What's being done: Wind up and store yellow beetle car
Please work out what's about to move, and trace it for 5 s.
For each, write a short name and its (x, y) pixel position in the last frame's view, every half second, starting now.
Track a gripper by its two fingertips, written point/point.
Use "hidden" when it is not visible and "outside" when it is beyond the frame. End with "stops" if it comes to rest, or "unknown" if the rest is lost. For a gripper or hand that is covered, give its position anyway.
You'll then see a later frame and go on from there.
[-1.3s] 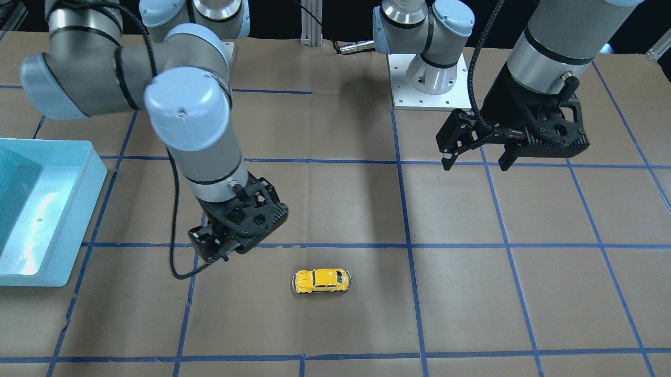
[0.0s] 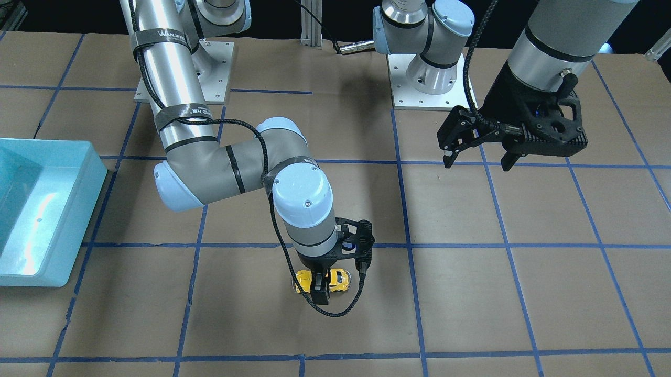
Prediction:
yellow toy beetle car: (321, 281) (319, 278) (316, 275) (285, 269) (240, 260) (211, 254) hidden hidden hidden hidden (24, 202)
robot's left gripper: (500, 169)/(447, 165) (509, 170)/(457, 168) (513, 170)/(461, 169) stops
robot's right gripper: (328, 255)/(325, 295) (331, 254)/(333, 292) (326, 252)/(327, 288) (319, 262)/(319, 283) (288, 258)/(286, 280) (166, 236)/(151, 261) (56, 232)/(27, 250) outside outside (30, 194)/(7, 191) (30, 211)/(7, 210)

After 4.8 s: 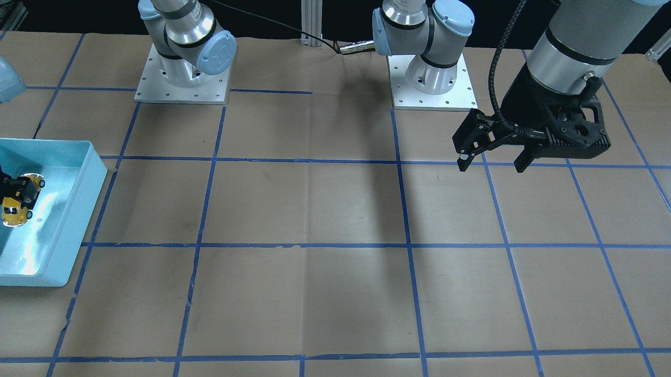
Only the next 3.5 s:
yellow toy beetle car: (21, 200) (28, 206) (33, 211) stops
robot's right gripper: (29, 206)/(6, 204) (32, 213)/(10, 212) (38, 217)/(16, 215) (33, 216)/outside (20, 196)/outside (78, 182)/(20, 177) (121, 170)/(63, 167) (146, 166)/(89, 163)

